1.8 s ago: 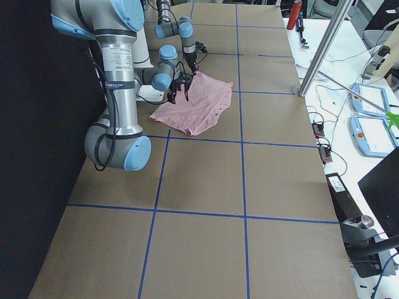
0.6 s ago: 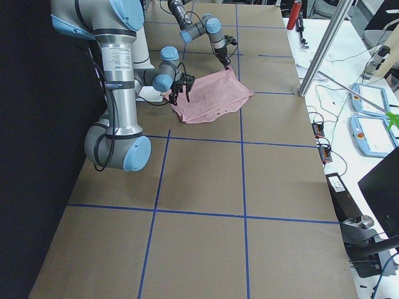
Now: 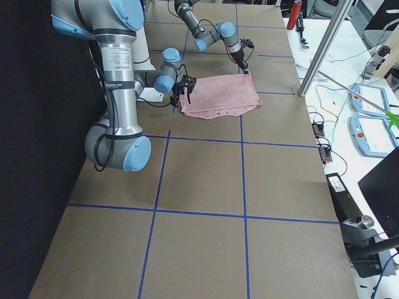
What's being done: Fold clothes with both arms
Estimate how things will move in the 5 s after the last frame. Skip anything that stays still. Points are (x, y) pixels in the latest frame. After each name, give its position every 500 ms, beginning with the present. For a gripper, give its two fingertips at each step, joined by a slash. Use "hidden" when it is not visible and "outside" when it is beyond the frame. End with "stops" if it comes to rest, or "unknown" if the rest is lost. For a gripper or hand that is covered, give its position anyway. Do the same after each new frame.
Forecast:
pink shirt: (221, 95) (225, 95) (227, 95) stops
robot's left gripper: (244, 74)/(244, 74) (254, 79)/(254, 79) (258, 78)/(258, 78) (260, 73)/(263, 76) (249, 63)/(254, 68) (222, 60)/(228, 65) (195, 71)/(202, 76) (185, 75)/(192, 80) (187, 75)/(193, 80) stops
robot's right gripper: (183, 95)/(177, 107) (184, 96)/(179, 107) (186, 96)/(180, 108) (188, 96)/(182, 108) (192, 96)/(186, 107) (196, 93)/(190, 104) stops

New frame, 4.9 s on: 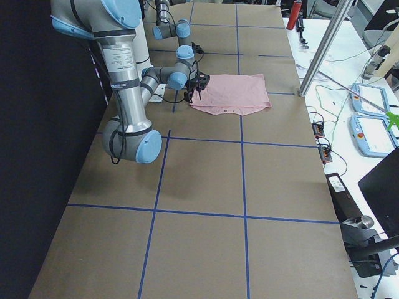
robot's right gripper: (198, 92)/(191, 103) (198, 92)/(192, 103) (198, 92)/(191, 103) (203, 94)/(195, 103) (203, 99)/(194, 108) (202, 100)/(193, 108) (201, 99)/(193, 108) (200, 100)/(192, 108) (197, 103)/(194, 106) stops

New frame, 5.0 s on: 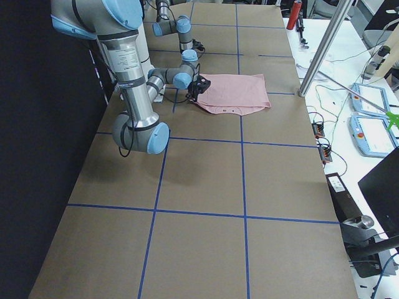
pink shirt: (229, 93) (224, 92) (218, 91) (213, 90) (218, 90) (224, 89) (230, 89) (232, 88) (234, 88) stops
robot's left gripper: (190, 75)/(190, 75) (187, 69)/(187, 69) (179, 61)/(179, 61) (184, 60)/(184, 60) (209, 59)/(209, 59) (218, 66)/(218, 66) (240, 66)/(241, 66) (249, 63)/(251, 65) (246, 61)/(252, 65) (242, 55)/(247, 58) (237, 31)/(238, 36)
robot's right gripper: (195, 101)/(195, 101) (191, 97)/(191, 97) (178, 88)/(178, 88) (187, 87)/(186, 88) (208, 88)/(208, 88) (221, 89)/(221, 89) (241, 98)/(240, 99) (258, 92)/(254, 99) (262, 90)/(254, 101) (268, 97)/(261, 110) (265, 127)/(262, 143)

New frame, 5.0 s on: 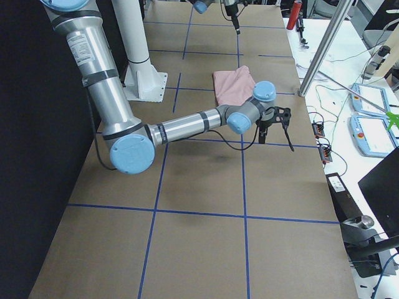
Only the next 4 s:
robot's left gripper: (237, 29)/(238, 34) (232, 4)/(230, 10) outside outside outside/(225, 2) outside/(223, 2) stops
robot's right gripper: (264, 130)/(262, 147) (229, 177)/(232, 197) (205, 188)/(206, 210) (208, 186)/(208, 209) (213, 199)/(214, 223) (218, 197)/(217, 220) (219, 196)/(218, 219) (219, 194)/(219, 217) (220, 194)/(219, 217)

